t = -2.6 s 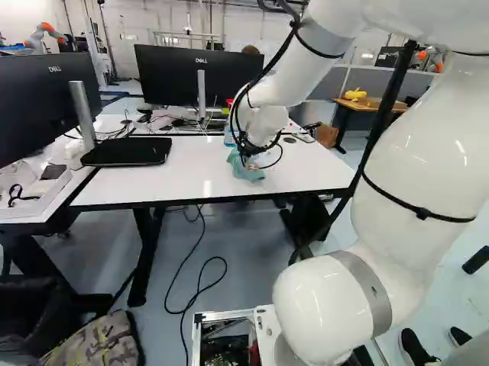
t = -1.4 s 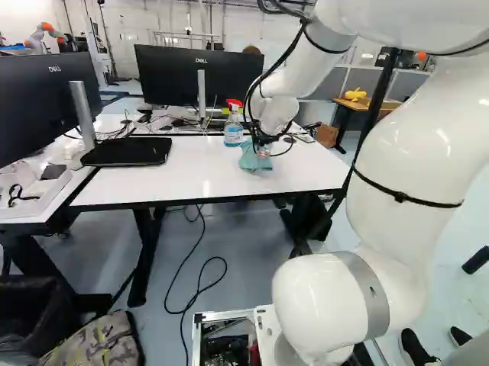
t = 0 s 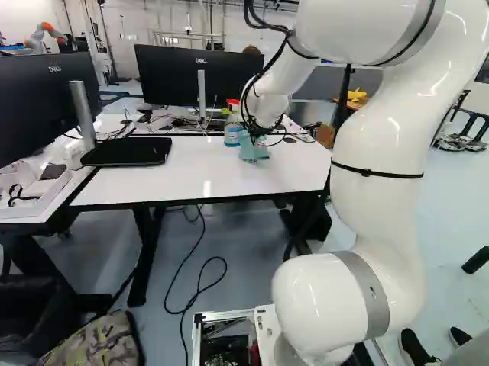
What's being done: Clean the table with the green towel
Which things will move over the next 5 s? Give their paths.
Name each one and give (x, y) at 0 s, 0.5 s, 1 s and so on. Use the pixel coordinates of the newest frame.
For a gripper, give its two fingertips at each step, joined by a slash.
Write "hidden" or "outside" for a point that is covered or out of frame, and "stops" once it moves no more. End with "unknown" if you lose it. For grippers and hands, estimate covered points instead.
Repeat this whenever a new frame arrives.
green towel: (254, 148) (253, 151) (253, 156) (253, 157) (254, 158) (255, 158) (259, 158) (262, 157) (262, 154) stops
robot's right gripper: (252, 136)/(254, 136) (252, 141)/(254, 141) (253, 150)/(255, 150) (253, 151)/(255, 151) (252, 154)/(254, 154) (257, 155)/(258, 155) (266, 154)/(268, 154) (273, 151)/(275, 152) (270, 147)/(272, 147) (262, 145)/(263, 146) (256, 148)/(257, 148)

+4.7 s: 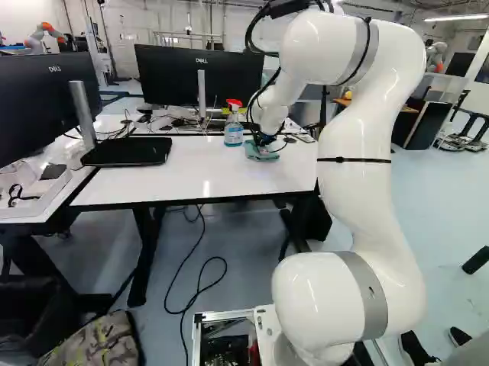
green towel: (261, 151) (258, 154) (257, 159) (260, 157) (264, 154) (267, 152) (263, 152) (260, 155) (259, 159) (258, 161) (253, 162)
robot's right gripper: (258, 146)/(260, 146) (254, 149)/(256, 150) (256, 153)/(258, 154) (264, 152)/(266, 152) (273, 149)/(274, 149) (269, 145)/(271, 146) (261, 147)/(263, 148) (256, 150)/(258, 151) (259, 155)/(261, 156) (258, 152)/(261, 152) (251, 153)/(254, 153)

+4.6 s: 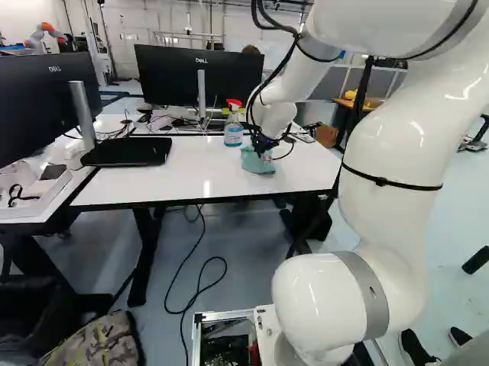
green towel: (258, 161) (252, 162) (250, 164) (249, 161) (248, 156) (248, 153) stops
robot's right gripper: (257, 151)/(259, 152) (250, 154)/(252, 154) (248, 155)/(250, 155) (248, 151)/(250, 152) (248, 146)/(250, 147) (249, 143)/(251, 143) (250, 146)/(251, 146) stops

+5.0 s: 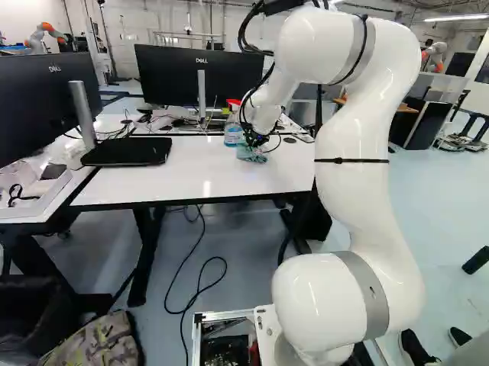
robot's right gripper: (251, 147)/(253, 148) (258, 146)/(260, 147) (266, 146)/(268, 147) (271, 149)/(273, 149) (264, 151)/(266, 152) (255, 151)/(256, 152) (252, 147)/(254, 148) (256, 144)/(257, 144) (265, 144)/(266, 145) (270, 147)/(272, 147) (268, 151)/(270, 152)

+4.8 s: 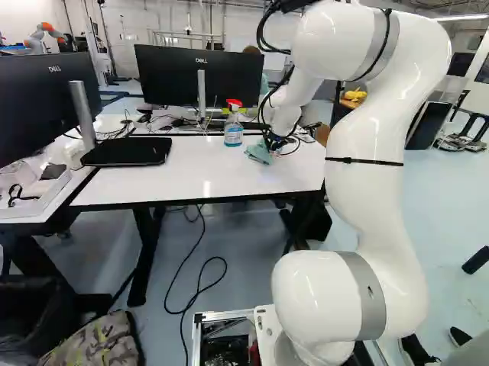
green towel: (259, 153) (257, 156) (255, 158) (254, 160) (254, 162) (254, 164) (256, 159) (257, 154) (258, 150) (259, 146) (260, 143)
robot's right gripper: (269, 149)/(271, 150) (265, 153)/(267, 154) (262, 152)/(264, 153) (258, 148)/(261, 149) (256, 153)/(258, 153) (257, 156)/(259, 156) (261, 147)/(263, 148) (262, 142)/(264, 143) (261, 138)/(263, 139) (262, 134)/(264, 135) (263, 132)/(265, 132)

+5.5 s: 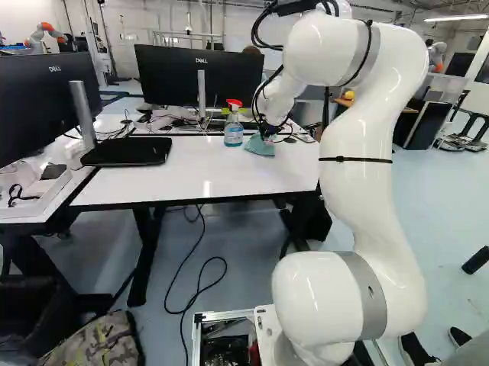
robot's right gripper: (263, 136)/(265, 136) (262, 142)/(264, 142) (262, 145)/(264, 145) (259, 147)/(261, 148) (252, 150)/(254, 151) (254, 153)/(256, 154) (263, 151)/(264, 151) (268, 148)/(270, 148) (266, 144)/(267, 144) (258, 144)/(260, 145) (252, 148)/(254, 148)

